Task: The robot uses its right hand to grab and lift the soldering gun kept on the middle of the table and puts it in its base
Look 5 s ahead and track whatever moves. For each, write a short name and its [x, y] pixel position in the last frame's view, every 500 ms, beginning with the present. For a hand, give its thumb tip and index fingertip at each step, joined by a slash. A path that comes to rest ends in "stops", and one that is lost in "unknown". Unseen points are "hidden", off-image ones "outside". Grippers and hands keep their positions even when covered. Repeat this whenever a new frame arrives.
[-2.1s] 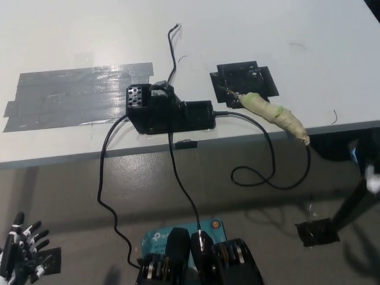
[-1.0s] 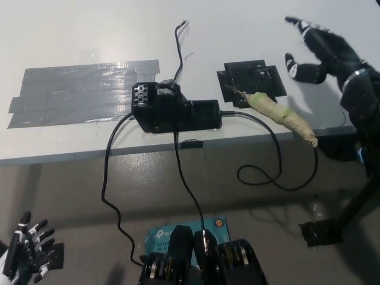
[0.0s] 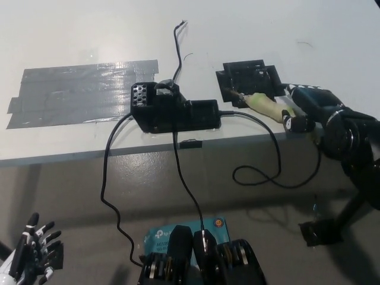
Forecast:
soldering iron with tape-wrapped handle: [280, 113] [279, 113] [279, 114] [277, 113] [274, 114] [275, 115] [275, 117] [278, 116] [293, 107] [284, 86] [247, 76]
left robot hand: [36, 215]/[53, 223] [36, 214]/[55, 223] [39, 212]/[57, 221] [47, 211]/[66, 220] [58, 215]/[78, 224] [67, 219]/[88, 228] [74, 221]/[96, 231] [75, 224]/[97, 233] [72, 229]/[94, 239] stops
right robot hand: [284, 112]/[277, 87] [271, 122]/[272, 95] [278, 124]/[276, 100] [281, 125]/[275, 101] [278, 126]/[271, 102] [278, 126]/[272, 103] [276, 127]/[273, 106] [281, 127]/[277, 106] [297, 119]/[293, 96] [291, 101]/[284, 76] [264, 94]/[245, 65]

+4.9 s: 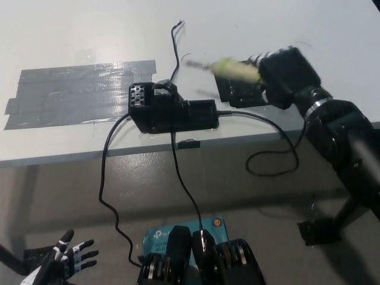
soldering iron with tape-wrapped handle: [249, 74] [240, 86] [239, 90] [238, 84] [256, 71] [240, 75] [230, 69] [231, 79] [231, 83] [225, 82] [218, 81]
left robot hand: [71, 232]/[93, 241] [74, 230]/[95, 240] [75, 232]/[97, 242] [80, 236]/[101, 246] [83, 239]/[104, 250] [85, 238]/[106, 249] [87, 238]/[109, 248] [89, 236]/[110, 247] [95, 236]/[116, 247] [102, 234]/[122, 245] [109, 231]/[129, 241]
right robot hand: [264, 94]/[246, 63] [262, 95]/[240, 72] [260, 98]/[239, 75] [261, 93]/[239, 70] [279, 82]/[258, 58] [262, 85]/[241, 61] [254, 80]/[232, 56] [253, 86]/[231, 63] [252, 92]/[232, 69] [246, 90]/[227, 69] [238, 88]/[218, 68]

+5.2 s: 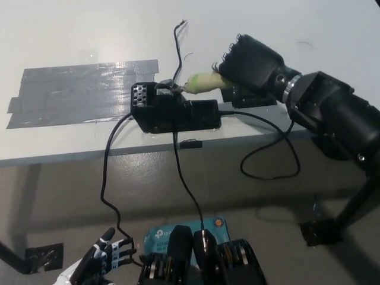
soldering iron with tape-wrapped handle: [216, 81] [211, 79] [205, 74] [209, 80] [214, 82] [212, 81] [207, 80] [203, 79] [198, 77] [193, 77] [197, 77]
left robot hand: [112, 230]/[132, 240] [118, 225]/[137, 234] [122, 222]/[141, 230] [123, 221]/[143, 229] [125, 221]/[145, 229] [132, 218]/[152, 227] [139, 218]/[158, 225] [145, 220]/[164, 227] [151, 223]/[170, 230] [157, 226]/[175, 232] [159, 228]/[176, 234]
right robot hand: [235, 88]/[214, 68] [230, 87]/[208, 67] [224, 80]/[201, 61] [228, 86]/[206, 68] [232, 89]/[210, 70] [230, 87]/[208, 69] [225, 86]/[203, 68] [221, 85]/[198, 67] [215, 83]/[193, 64] [207, 83]/[182, 64] [195, 87]/[171, 67]

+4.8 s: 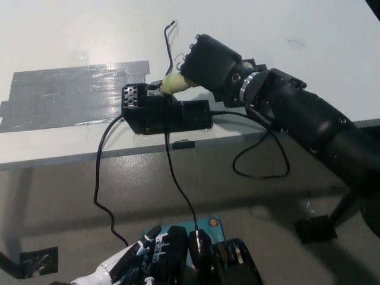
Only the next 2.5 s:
soldering iron with tape-wrapped handle: [192, 78] [204, 76] [206, 76] stops
left robot hand: [159, 227]/[176, 233] [159, 229]/[176, 235] [156, 232]/[174, 239] [153, 236]/[171, 244] [142, 239]/[159, 249] [118, 238]/[135, 247]
right robot hand: [202, 85]/[178, 67] [185, 91]/[160, 66] [176, 109]/[153, 85] [185, 143]/[164, 119] [293, 235]/[265, 194] outside

